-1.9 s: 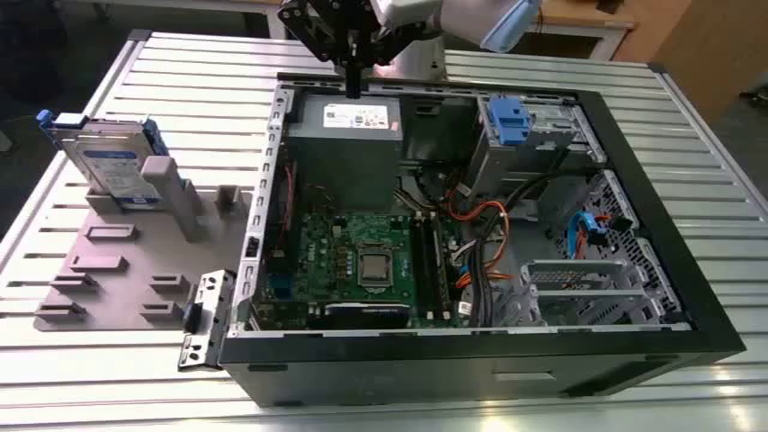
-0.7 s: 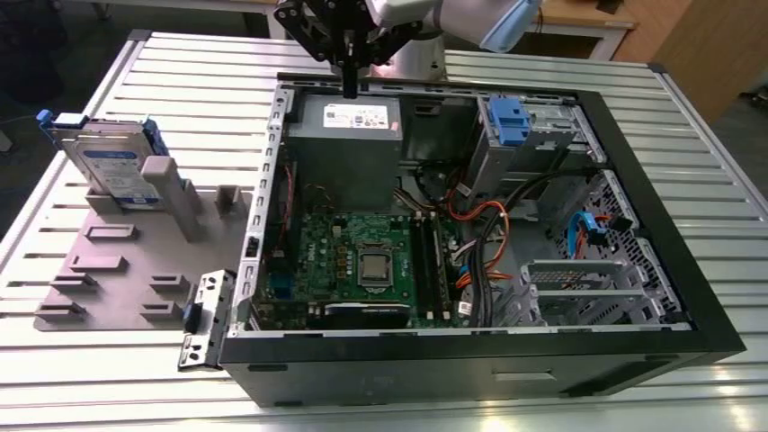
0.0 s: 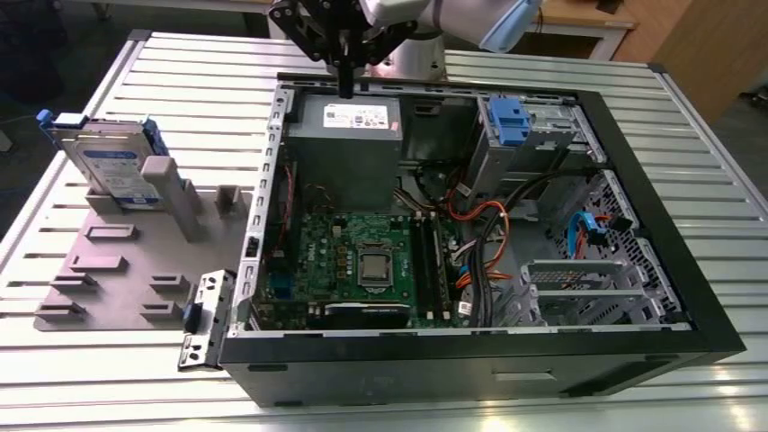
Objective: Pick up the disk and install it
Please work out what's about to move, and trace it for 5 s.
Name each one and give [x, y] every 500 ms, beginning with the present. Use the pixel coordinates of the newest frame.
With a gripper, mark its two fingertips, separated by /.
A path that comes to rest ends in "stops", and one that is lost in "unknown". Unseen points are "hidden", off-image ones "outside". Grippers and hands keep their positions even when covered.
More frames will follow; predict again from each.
gripper: [352, 97]/[351, 97] [347, 97]/[346, 97] [344, 97]/[343, 97] [340, 97]/[339, 97] [337, 97]/[336, 97] [335, 97]/[335, 97] [334, 97]/[333, 97] [330, 96]/[329, 96] [328, 96]/[328, 96] [325, 96]/[325, 96] [320, 96]/[320, 96]

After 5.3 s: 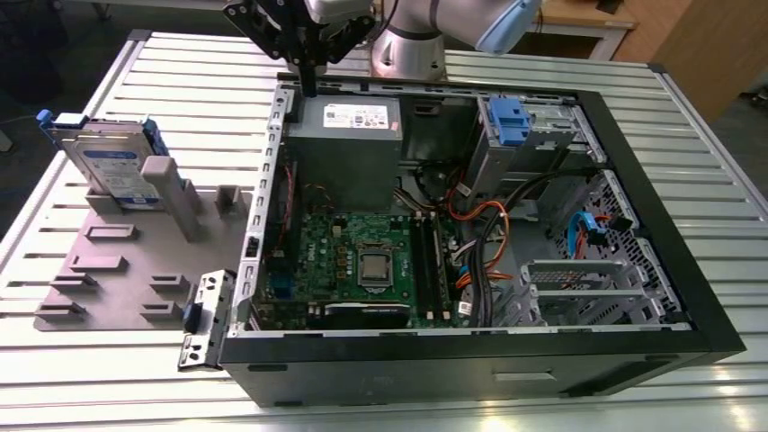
gripper: [317, 96]/[317, 96] [314, 96]/[314, 96] [314, 96]/[313, 96] [313, 96]/[312, 96] [313, 96]/[312, 96] [311, 96]/[311, 96] [305, 96]/[304, 96] [295, 96]/[294, 96] [282, 96]/[282, 96] [270, 97]/[269, 96] [257, 97]/[257, 97]

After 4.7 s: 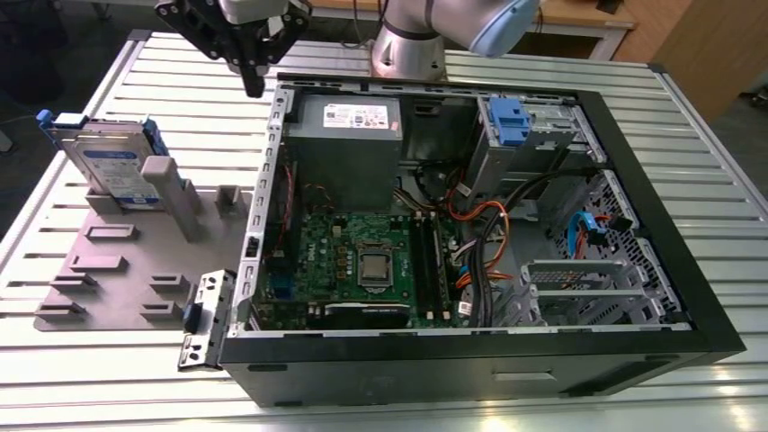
gripper: [265, 97]/[264, 97] [253, 97]/[252, 97] [241, 98]/[241, 98] [228, 100]/[228, 100] [216, 103]/[215, 103] [203, 106]/[203, 106] [192, 108]/[191, 108] [179, 109]/[178, 109] [166, 110]/[165, 110] [153, 111]/[152, 111] [140, 112]/[139, 112]

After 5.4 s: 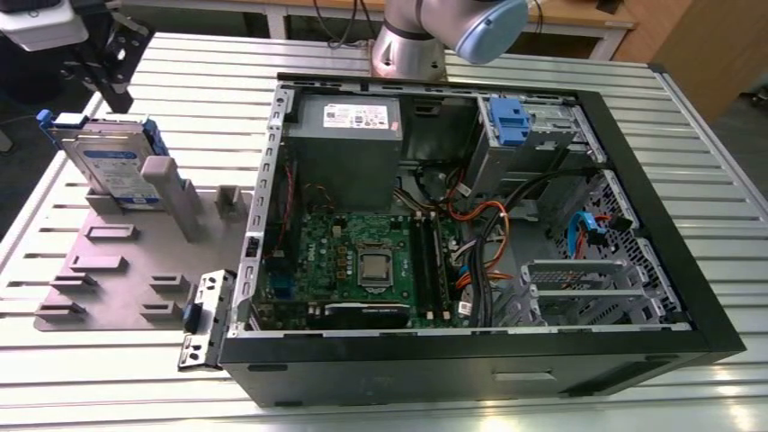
gripper: [132, 113]/[132, 113] [120, 114]/[119, 114] [110, 117]/[109, 117] [103, 120]/[103, 120] [94, 124]/[94, 124] stops

